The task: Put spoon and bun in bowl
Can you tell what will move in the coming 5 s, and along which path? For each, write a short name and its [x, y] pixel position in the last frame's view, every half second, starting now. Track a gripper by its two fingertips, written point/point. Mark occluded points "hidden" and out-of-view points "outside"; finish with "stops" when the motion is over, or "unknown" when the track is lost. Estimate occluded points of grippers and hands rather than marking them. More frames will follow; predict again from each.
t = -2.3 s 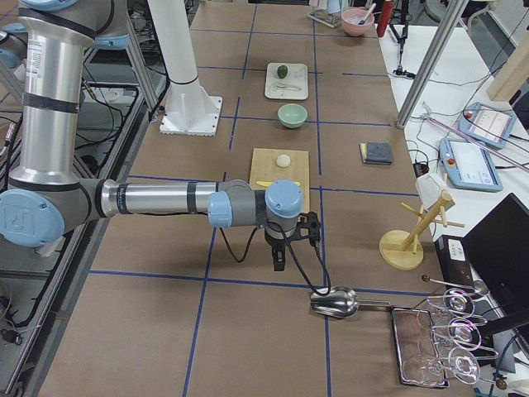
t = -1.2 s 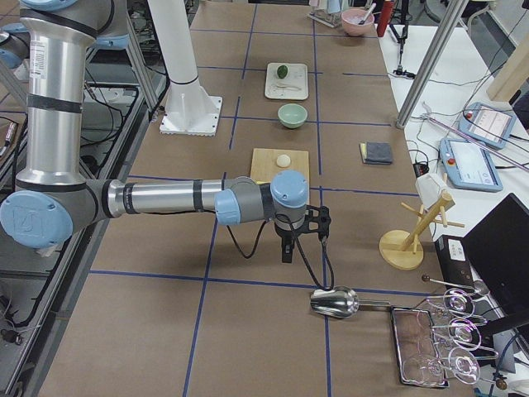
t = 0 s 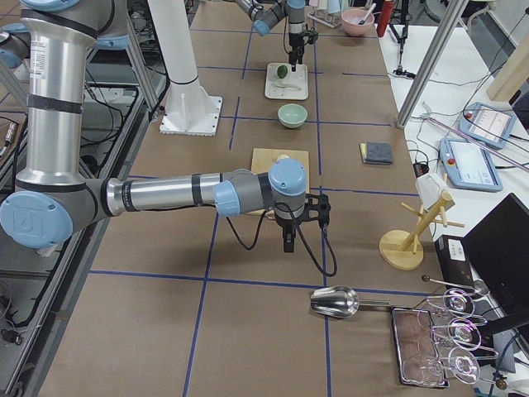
white spoon: [287, 86] [287, 86] [287, 86] [287, 86] [287, 85] [290, 91] [294, 99] [297, 114] hidden hidden [298, 119]
robot's left gripper: [298, 69]/[292, 76] [296, 78]/[291, 86] [294, 82]/[289, 89] [291, 87]/[290, 88] [290, 87]/[290, 87] [295, 94]/[294, 94] [300, 103]/[300, 104] [301, 105]/[298, 109] [304, 96]/[301, 101] [316, 61]/[312, 68] [319, 32]/[312, 39]
robot's right gripper: [290, 220]/[289, 247] [288, 219]/[288, 246] [288, 219]/[288, 246] [287, 220]/[287, 247] [287, 219]/[287, 246] [287, 213]/[287, 239] [286, 209]/[287, 235] [286, 208]/[286, 235] [287, 194]/[288, 219] [292, 162]/[291, 183] [283, 147]/[281, 164]

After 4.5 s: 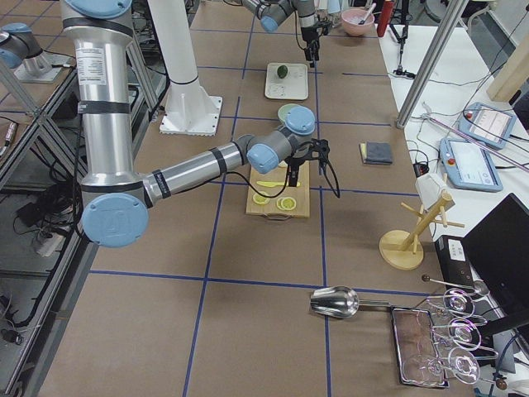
round white bun: [283, 160] [283, 160] [283, 160] [283, 160] [283, 160] [287, 143] [290, 125] [291, 116] stops
robot's left gripper: [316, 62]/[312, 69] [318, 32]/[312, 39] [319, 29]/[312, 37] stops
robot's right gripper: [292, 162]/[291, 184] [283, 147]/[281, 164] [280, 145]/[278, 161] [281, 149]/[279, 164] [282, 153]/[280, 167] [283, 158]/[282, 164] [287, 136]/[287, 139] [291, 103]/[290, 105] [292, 101]/[291, 103] [292, 97]/[289, 107] [293, 93]/[288, 108]

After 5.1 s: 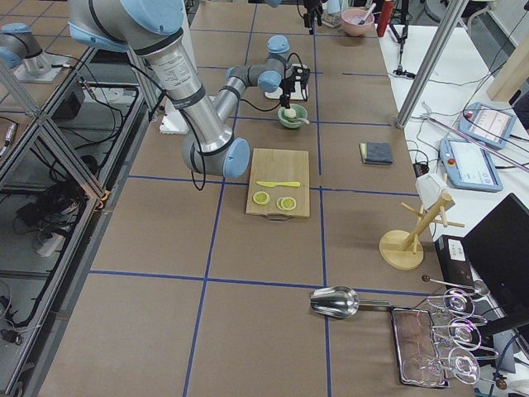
robot's left gripper: [319, 27]/[311, 35] [316, 26]/[308, 34] [321, 11]/[312, 20] outside/[314, 4] outside/[308, 1] outside/[300, 4] outside/[300, 3] outside/[298, 4] stops
robot's right gripper: [293, 93]/[288, 108] [294, 106]/[289, 123] [300, 147]/[299, 166] [294, 192]/[296, 215] [286, 208]/[289, 233] [286, 209]/[288, 235] [291, 213]/[293, 239] [294, 210]/[297, 236] [293, 214]/[295, 240] [288, 224]/[293, 250] [289, 225]/[294, 252]

